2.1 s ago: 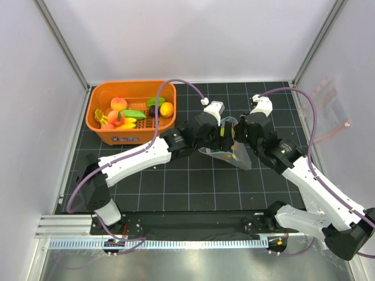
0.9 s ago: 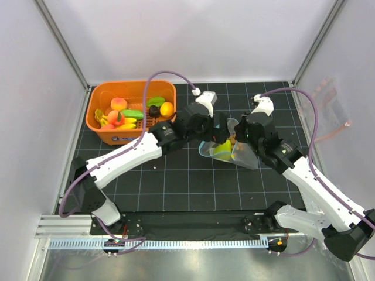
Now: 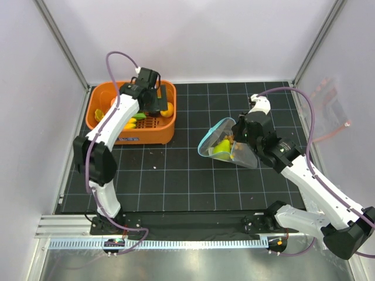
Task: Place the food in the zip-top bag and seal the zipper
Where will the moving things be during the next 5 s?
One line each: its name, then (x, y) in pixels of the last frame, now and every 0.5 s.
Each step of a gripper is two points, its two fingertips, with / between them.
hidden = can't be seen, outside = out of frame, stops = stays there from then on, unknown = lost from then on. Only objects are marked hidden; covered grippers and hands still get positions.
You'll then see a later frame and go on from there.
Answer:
orange plastic basket: (132, 112) (132, 112) (132, 112) (133, 111) (136, 105) (137, 104) (137, 105) (137, 107) (137, 118) (137, 124) (137, 124)
peach with green leaf: hidden hidden hidden hidden (119, 111) (119, 111) (119, 112) (119, 114) (119, 124) stops
dark purple plum: (154, 111) hidden hidden hidden hidden (156, 103) (156, 104) (156, 104) hidden (159, 125) hidden
robot's left gripper: (144, 111)/(164, 109) (144, 119)/(163, 116) (144, 123)/(162, 119) (145, 122)/(162, 117) (149, 116)/(165, 112) (152, 117)/(152, 117) (148, 102)/(148, 102) (149, 115)/(161, 111) (147, 135)/(160, 131) (143, 128)/(162, 123) (151, 123)/(170, 121)

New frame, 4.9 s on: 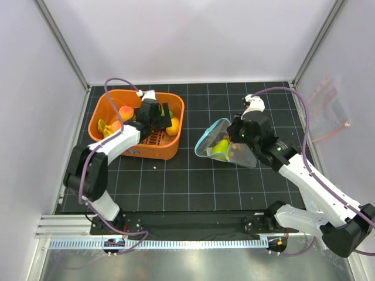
dark purple plum: hidden hidden hidden (161, 129) (158, 123) (160, 132) (163, 143) stops
robot's left gripper: (150, 123)/(169, 120) (155, 118)/(173, 115) (155, 120)/(173, 117) (159, 124)/(166, 122) (154, 117)/(160, 116) (154, 117)/(159, 116) (147, 128)/(166, 124) (149, 137)/(163, 134) (156, 134)/(158, 134) (156, 124)/(158, 124) (152, 130)/(170, 125)

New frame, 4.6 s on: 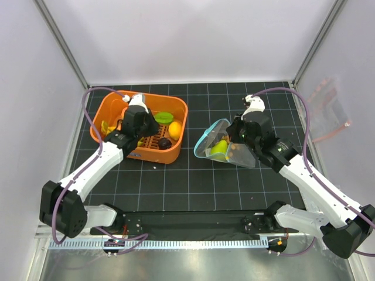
robot's left gripper: (156, 125)/(159, 125) (153, 133)/(172, 129) (154, 137)/(173, 135) (154, 137)/(172, 136) (154, 137)/(171, 136) (154, 137)/(172, 136) (153, 139)/(172, 137) (152, 144)/(170, 142) (152, 141)/(171, 139) (151, 144)/(171, 144) (154, 152)/(173, 155)

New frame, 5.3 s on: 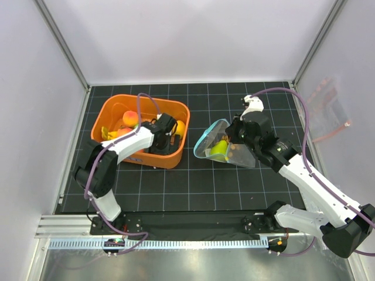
clear zip-top bag with blue zipper: (226, 146) (226, 146) (226, 146) (226, 146) (223, 150) (219, 155) (216, 155) (220, 153) (226, 160) stops
green pear: (219, 150) (219, 150) (219, 150) (219, 150) (218, 152) (216, 154) (214, 154) (216, 155) (227, 163) stops
peach with green leaf: (124, 135) (126, 134) hidden hidden hidden hidden hidden (127, 134) (130, 133) (133, 133) (140, 133)
robot's left gripper: (154, 155)/(173, 158) (156, 154)/(167, 155) (157, 145)/(163, 145) (152, 139)/(158, 139) (153, 139)/(161, 138) (154, 140)/(162, 139) (146, 140)/(164, 138) (126, 118)/(149, 113) (121, 136)/(142, 132) (124, 127)/(134, 126) (133, 124)/(140, 122)
robot's right gripper: (227, 130)/(227, 130) (227, 130)/(227, 130) (227, 130)/(227, 130) (227, 130)/(227, 130) (215, 132)/(231, 132) (208, 135)/(223, 135) (212, 140)/(213, 140) (224, 140)/(224, 140) (227, 151)/(227, 151) (227, 150)/(227, 150) (230, 146)/(230, 146)

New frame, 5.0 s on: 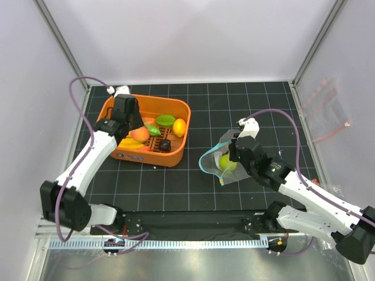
clear zip-top bag with blue zipper: (227, 159) (226, 164) (226, 166) (226, 166) (226, 166) (227, 165) (228, 165) (229, 165) (229, 165) (222, 159) (211, 149)
green pear: (229, 162) (228, 167) (227, 168) (227, 169) (227, 169) (227, 168) (229, 168) (231, 168) (231, 168) (222, 163) (206, 154)
peach with green leaf: (140, 133) (155, 138) (154, 137) (153, 139) (153, 138) (153, 138) (153, 138) (153, 138) (152, 139) (160, 128) (179, 116)
robot's left gripper: (134, 122)/(140, 120) (135, 135)/(154, 131) (138, 129)/(156, 126) (145, 126)/(151, 126) (139, 122)/(158, 119) (130, 125)/(150, 121) (131, 121)/(151, 116) (147, 130)/(167, 132) (144, 136)/(162, 139) (150, 124)/(166, 126) (177, 113)/(190, 116)
robot's right gripper: (230, 146)/(230, 146) (223, 155)/(223, 155) (222, 157)/(222, 157) (224, 155)/(225, 155) (225, 155)/(225, 155) (225, 154)/(225, 154) (229, 152)/(229, 152) (229, 154)/(229, 154) (229, 153)/(229, 153) (224, 142)/(224, 142) (215, 134)/(215, 134)

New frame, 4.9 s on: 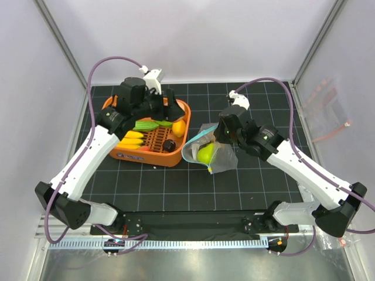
clear zip-top bag with blue zipper: (211, 149) (215, 151) (226, 156) (225, 158) (226, 159) (221, 153) (228, 151) (230, 152) (233, 155) (234, 157) (233, 153)
green pear: (206, 154) (211, 157) (222, 164) (220, 164) (225, 164) (220, 159) (225, 157) (227, 159) (230, 160) (232, 159) (228, 157)
peach with green leaf: (175, 112) (204, 140) (216, 159) (217, 155) (220, 167) (228, 169) (222, 159) (225, 164) (231, 168) (232, 169) (231, 165)
robot's left gripper: (170, 111)/(185, 113) (200, 142)/(210, 146) (213, 158)/(223, 163) (209, 149)/(221, 154) (218, 165)/(228, 172) (223, 164)/(234, 173) (217, 154)/(231, 162) (223, 156)/(239, 169) (214, 154)/(231, 167) (204, 151)/(222, 163) (215, 142)/(215, 142)
robot's right gripper: (216, 133)/(216, 133) (218, 136)/(218, 136) (224, 142)/(224, 142) (225, 143)/(225, 143) (227, 147)/(227, 147) (222, 145)/(222, 145) (224, 144)/(224, 144) (236, 145)/(236, 145) (237, 145)/(237, 145) (238, 145)/(238, 145) (231, 146)/(241, 148)

